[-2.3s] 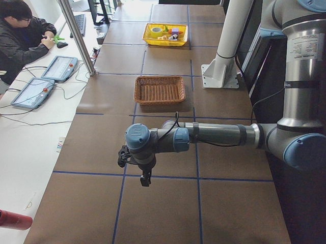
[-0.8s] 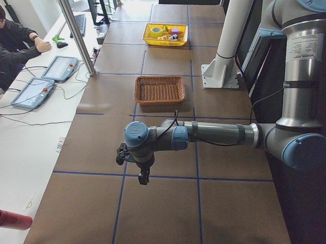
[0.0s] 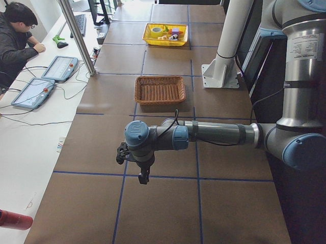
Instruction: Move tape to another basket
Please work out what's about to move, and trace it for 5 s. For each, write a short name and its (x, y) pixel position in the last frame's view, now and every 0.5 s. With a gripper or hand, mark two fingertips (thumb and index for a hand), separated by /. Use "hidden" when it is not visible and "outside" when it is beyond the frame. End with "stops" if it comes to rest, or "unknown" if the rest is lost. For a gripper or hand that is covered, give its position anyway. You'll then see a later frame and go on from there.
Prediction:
robot's right gripper: (156, 3)/outside (156, 11)/(157, 7) (156, 20)/(157, 16) (156, 25)/(157, 21) (157, 28)/(158, 24) (158, 31)/(158, 26) (158, 32)/(159, 26) (158, 32)/(159, 28) (159, 32)/(159, 30) (158, 30)/(158, 29) (155, 25)/(155, 24)

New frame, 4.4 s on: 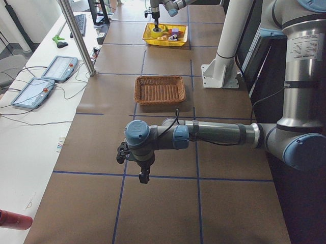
yellow tape roll: (156, 33) (154, 31) (152, 29) (151, 28) (153, 28) (157, 26) (162, 24) (167, 23) (172, 23) (179, 24) (188, 26)
robot's left gripper: (147, 179)/(152, 161) (147, 177)/(151, 158) (143, 167)/(149, 149) (141, 145)/(145, 129) (147, 120)/(148, 104) (157, 100)/(155, 85) (164, 83)/(162, 68) (170, 66)/(167, 52) (175, 47)/(173, 34) (182, 40)/(179, 26) (185, 33)/(181, 20)
robot's right gripper: (158, 31)/(158, 30) (156, 26)/(156, 25) (153, 25)/(153, 25) (153, 30)/(153, 30) (155, 31)/(155, 31) (159, 30)/(159, 31) (163, 29)/(164, 30) (167, 27)/(167, 29) (172, 28)/(173, 30) (186, 30)/(187, 32) (190, 33)/(190, 35)

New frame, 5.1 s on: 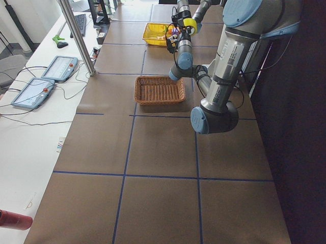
yellow tape roll: (189, 26) (189, 28) (189, 30) (189, 30) (190, 29) (189, 30) (182, 40) (174, 51) (167, 61) (166, 73) (164, 82)
robot's left gripper: (185, 32)/(182, 20) (187, 31)/(184, 19) (190, 29)/(186, 17) (190, 28)/(186, 17) (189, 23)/(188, 22) (189, 22)/(189, 22) (179, 29)/(179, 29) (170, 42)/(170, 42) (167, 56)/(167, 56) (166, 71)/(166, 71) (165, 81)/(165, 81)
robot's right gripper: (190, 34)/(190, 36) (191, 35)/(192, 37) (190, 37)/(191, 38) (191, 37)/(191, 39) (190, 34)/(191, 40) (189, 31)/(191, 40) (179, 29)/(181, 37) (160, 29)/(162, 33) (150, 30)/(151, 30) (150, 25)/(149, 21) (152, 15)/(150, 10)

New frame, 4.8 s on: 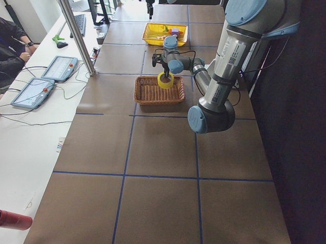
yellow tape roll: (166, 80) (163, 85) (160, 89) (158, 91) stops
hand on the left: (28, 53)/(30, 56) (37, 48)/(39, 51) (46, 42)/(49, 46) (50, 39)/(53, 43) stops
hand on the right: (32, 49)/(35, 51) (38, 45)/(42, 47) (44, 40)/(48, 43) (48, 38)/(52, 40) stops
robot's left gripper: (166, 77)/(166, 77) (164, 84)/(164, 84) (160, 87)/(161, 84) (153, 86)/(157, 78) (143, 96)/(149, 86) (140, 118)/(146, 106) (142, 139)/(148, 126) (141, 159)/(147, 144) (146, 174)/(150, 156) (150, 181)/(153, 163) (150, 183)/(153, 165)
robot's right gripper: (151, 19)/(149, 13) (154, 13)/(151, 8) (156, 11)/(154, 7) (163, 9)/(160, 5) (167, 4)/(165, 0) outside (165, 0)/outside (163, 3)/outside stops

